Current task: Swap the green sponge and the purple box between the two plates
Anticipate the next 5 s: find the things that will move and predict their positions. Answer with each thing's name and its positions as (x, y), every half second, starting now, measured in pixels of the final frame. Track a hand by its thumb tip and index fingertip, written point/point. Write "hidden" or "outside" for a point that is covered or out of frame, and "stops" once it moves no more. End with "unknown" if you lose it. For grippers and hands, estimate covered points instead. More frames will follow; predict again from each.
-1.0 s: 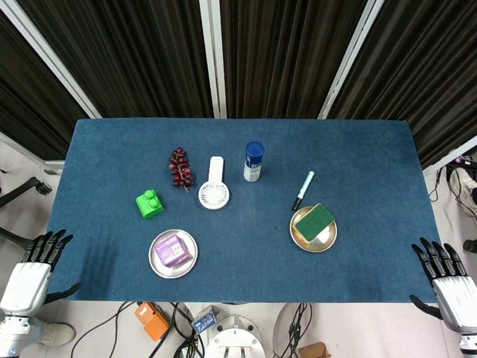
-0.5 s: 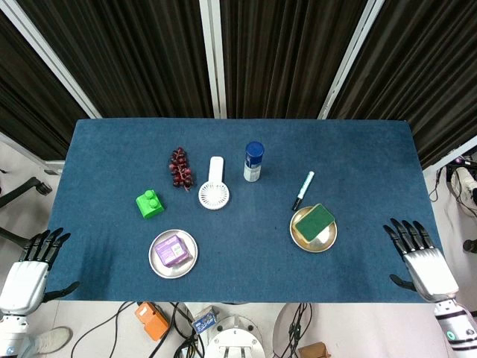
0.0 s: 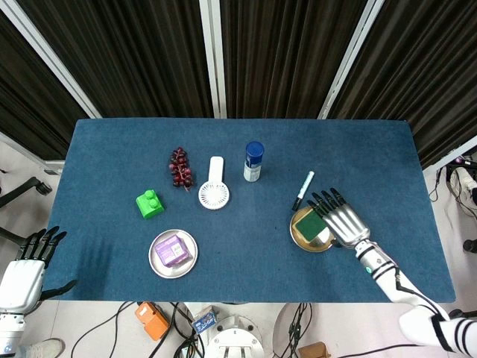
green sponge: (315, 222) (315, 227) (291, 219) (239, 224) (237, 221) stops
purple box: (171, 251) (171, 251) (171, 251) (171, 251) (171, 251) (171, 251) (171, 251) (180, 248) (245, 262) (259, 264) (259, 264)
left robot hand: (76, 281)/(66, 233) (75, 281)/(66, 233) (76, 281)/(66, 233) (76, 282)/(66, 233) (91, 283)/(84, 234) (145, 277)/(146, 231) (174, 271)/(178, 225) (186, 262)/(186, 232) (244, 276)/(254, 245) (271, 288)/(285, 243) (259, 251)/(260, 202)
right robot hand: (330, 243)/(308, 201) (321, 242)/(309, 209) (300, 230)/(286, 204) (250, 237)/(233, 207) (271, 245)/(252, 204) (364, 271)/(359, 224) (400, 285)/(400, 233) (402, 284)/(402, 233) stops

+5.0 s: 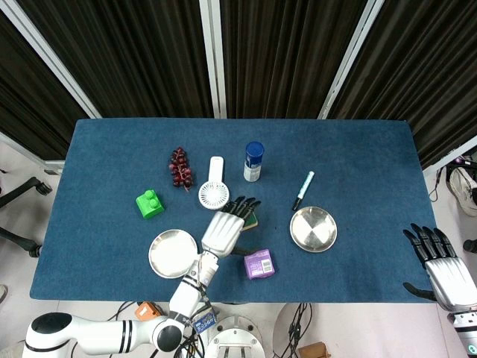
green sponge: (237, 221) (237, 221) (237, 221) (231, 221) (205, 228) (177, 246) stops
purple box: (259, 264) (259, 264) (259, 264) (259, 264) (259, 264) (259, 264) (259, 264) (259, 264) (260, 261) (300, 223) (315, 227)
white handheld fan: (214, 186) (214, 186) (221, 187) (239, 184) stops
left robot hand: (259, 251)/(260, 202) (245, 241)/(247, 197) (242, 236)/(244, 199) (234, 233)/(236, 204) (204, 243)/(211, 211) (171, 263)/(179, 226) (140, 271)/(146, 223) (110, 274)/(108, 223) (109, 273)/(104, 222) (104, 270)/(98, 219) (105, 270)/(99, 219)
right robot hand: (404, 283)/(403, 230) (403, 284)/(403, 230) (405, 284)/(406, 230) (406, 284)/(406, 231) (405, 285)/(405, 232) (388, 286)/(384, 234) (339, 282)/(320, 235) (271, 284)/(243, 244) (262, 276)/(246, 245) (300, 239)/(289, 207) (319, 245)/(306, 207)

